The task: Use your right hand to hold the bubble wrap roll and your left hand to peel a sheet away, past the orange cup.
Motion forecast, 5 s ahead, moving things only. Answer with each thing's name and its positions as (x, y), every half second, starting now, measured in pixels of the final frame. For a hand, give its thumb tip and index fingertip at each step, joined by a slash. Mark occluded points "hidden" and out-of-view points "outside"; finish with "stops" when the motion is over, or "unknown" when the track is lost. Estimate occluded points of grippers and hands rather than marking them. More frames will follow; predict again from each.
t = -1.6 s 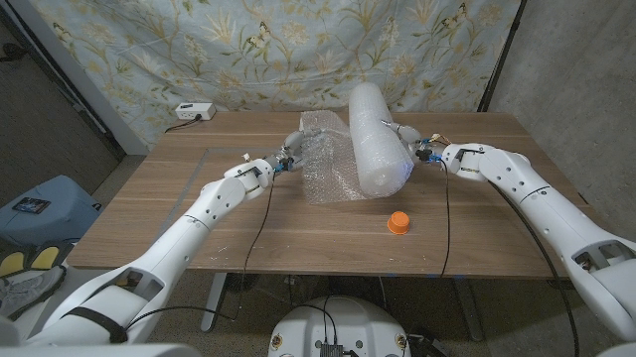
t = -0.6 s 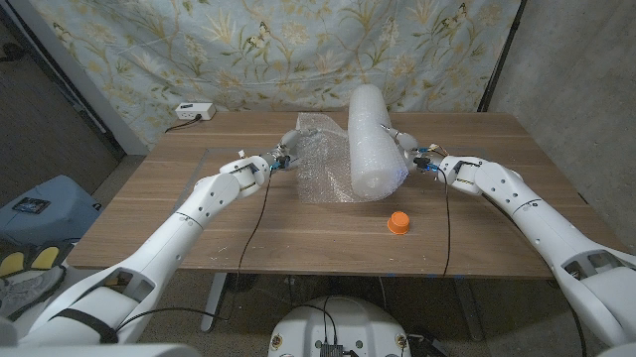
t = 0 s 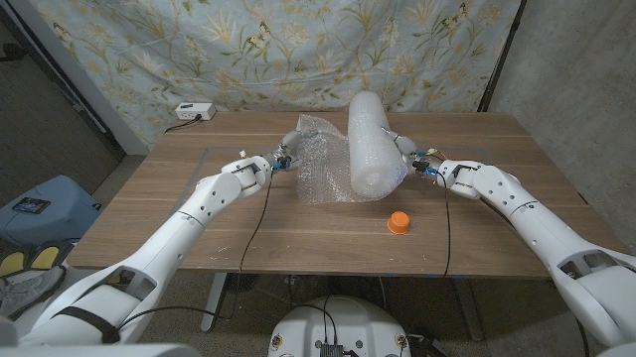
left robot hand: (317, 132)/(316, 136) (316, 131)/(314, 136) (314, 130)/(313, 135) (313, 130)/(312, 135) (312, 131)/(311, 135) (311, 131)/(309, 136) (309, 132)/(307, 137) stops

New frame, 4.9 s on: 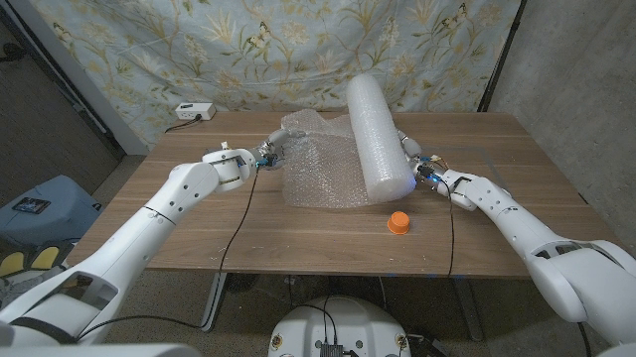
bubble wrap roll with loose sheet: (352, 152) (349, 153) (347, 154) (345, 155) (344, 155) (343, 155) (341, 155) (338, 159) stops
left robot hand: (305, 133)/(303, 138) (303, 133)/(301, 138) (301, 134)/(299, 139) (299, 134)/(297, 139) (297, 134)/(295, 139) (295, 134)/(293, 139) (292, 134)/(290, 139) (289, 136)/(287, 141) (286, 136)/(284, 141) (283, 136)/(282, 141) (280, 137)/(279, 142)
right robot hand: (394, 128)/(382, 141) (392, 129)/(381, 142) (391, 130)/(381, 144) (389, 130)/(380, 145) (390, 129)/(380, 145) (390, 130)/(380, 145) (389, 131)/(380, 146) (384, 133)/(378, 148) stops

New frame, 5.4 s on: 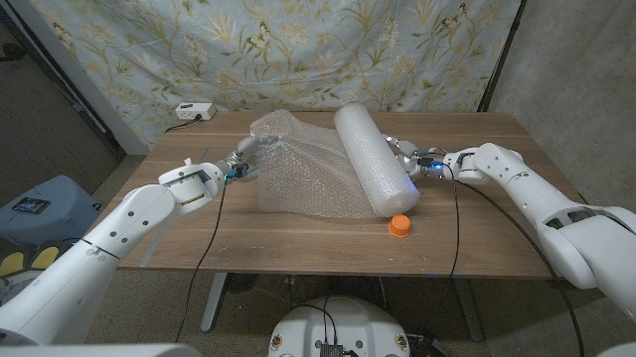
left robot hand: (277, 138)/(276, 143) (275, 138)/(273, 144) (272, 137)/(271, 143) (269, 136)/(268, 142) (266, 134)/(265, 141) (265, 133)/(264, 141) (265, 132)/(263, 140) (262, 134)/(260, 142) (257, 135)/(255, 143) (252, 136)/(250, 145) (247, 138)/(245, 147)
right robot hand: (382, 136)/(380, 149) (382, 135)/(380, 149) (382, 134)/(381, 148) (384, 132)/(382, 146) (385, 130)/(383, 145) (389, 128)/(386, 144) (393, 127)/(389, 144) (396, 129)/(391, 146) stops

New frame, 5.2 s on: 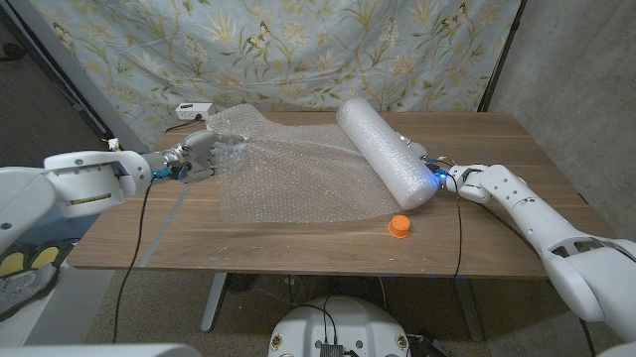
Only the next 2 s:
left robot hand: (245, 139)/(243, 148) (248, 141)/(246, 150) (257, 141)/(256, 150) (252, 141)/(251, 151) (246, 142)/(246, 152)

